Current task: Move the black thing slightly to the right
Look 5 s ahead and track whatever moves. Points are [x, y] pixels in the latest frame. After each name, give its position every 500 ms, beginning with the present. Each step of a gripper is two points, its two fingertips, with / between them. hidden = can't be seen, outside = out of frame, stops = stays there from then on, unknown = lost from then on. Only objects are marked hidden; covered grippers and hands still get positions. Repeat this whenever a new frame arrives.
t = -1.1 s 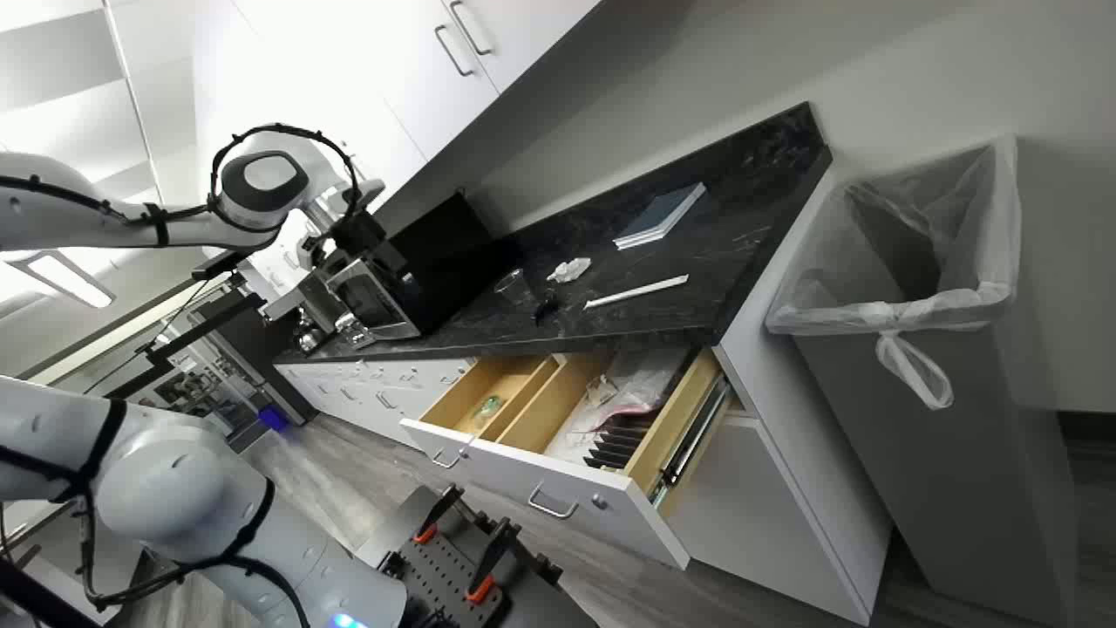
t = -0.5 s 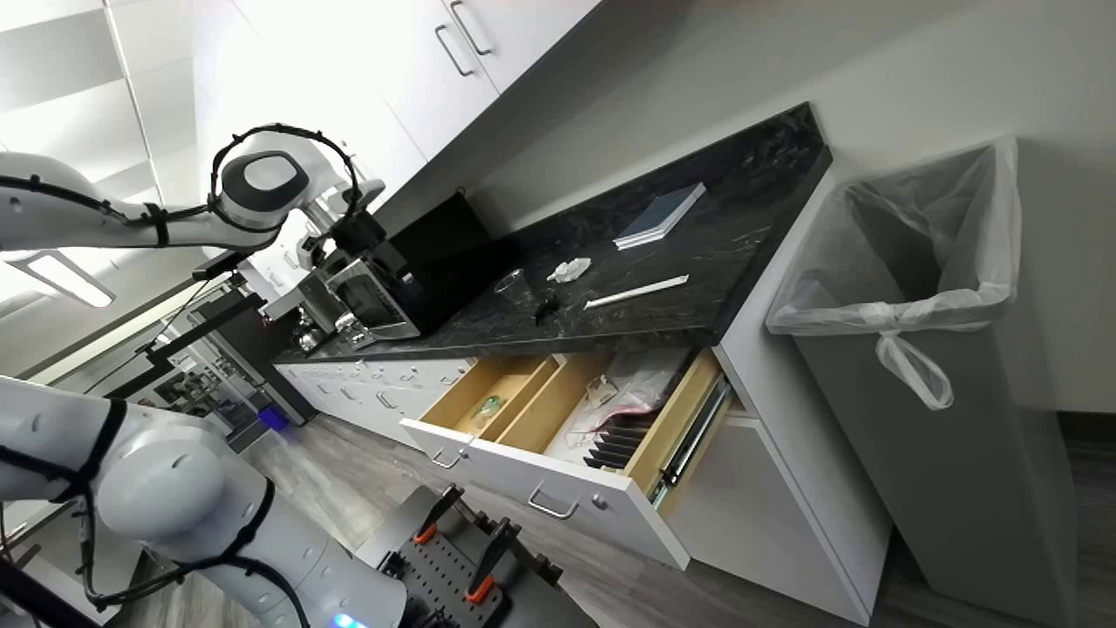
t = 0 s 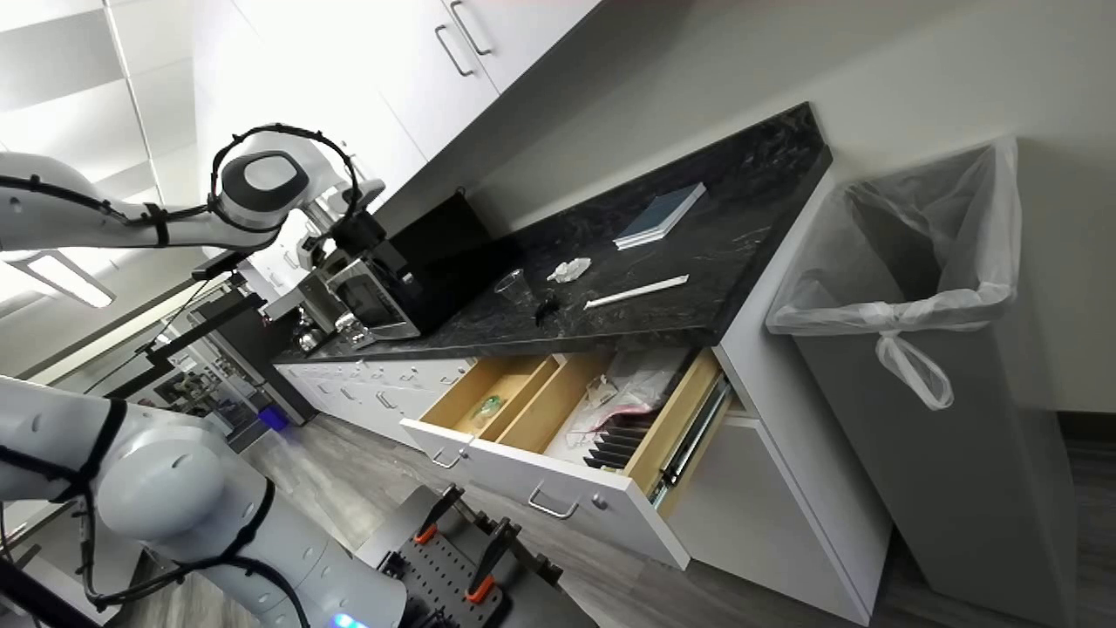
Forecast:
gripper: [421, 293]/[412, 299] [421, 293]/[412, 299] [426, 282]/[412, 294] [471, 236]/[445, 259] [487, 234]/[459, 257] [510, 256]/[481, 277] [543, 277]/[515, 298] [554, 271]/[527, 293] [563, 276]/[537, 296] [567, 284]/[547, 299] [564, 291]/[556, 297]

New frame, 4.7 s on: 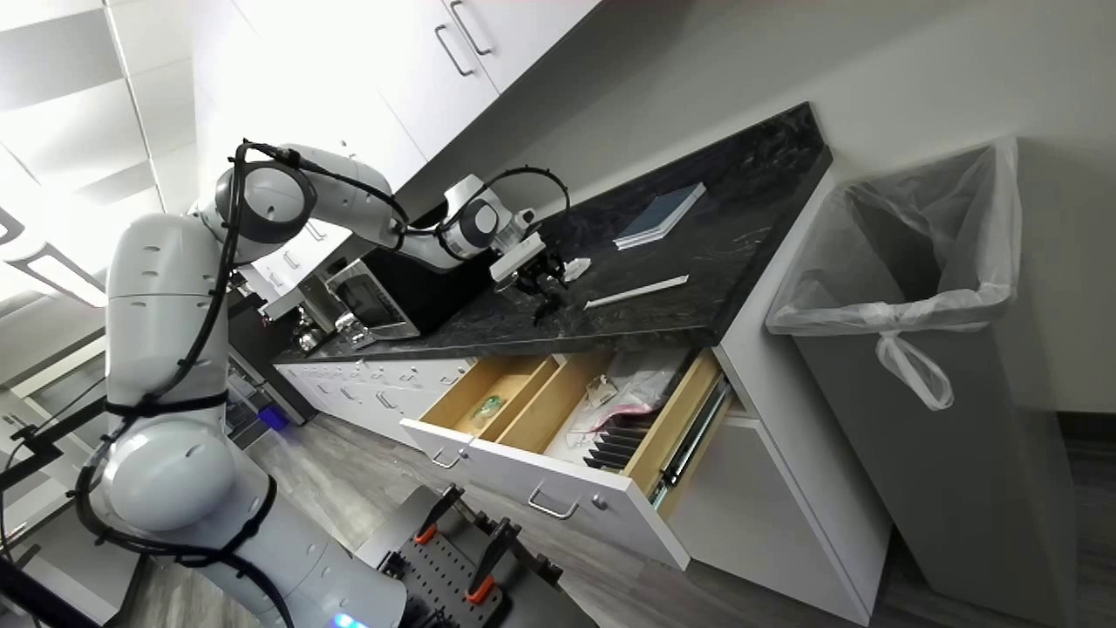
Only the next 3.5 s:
small black object: [546, 309] [546, 304] [532, 274] [536, 257] [571, 241] [610, 245] [627, 261] [628, 263]
gripper: [566, 288]/[552, 299] [564, 290]/[555, 296] [554, 255]/[547, 260] [560, 235]/[554, 239] [594, 225]/[588, 225] [643, 232]/[638, 229] [649, 243]/[643, 234] [608, 217]/[598, 204]

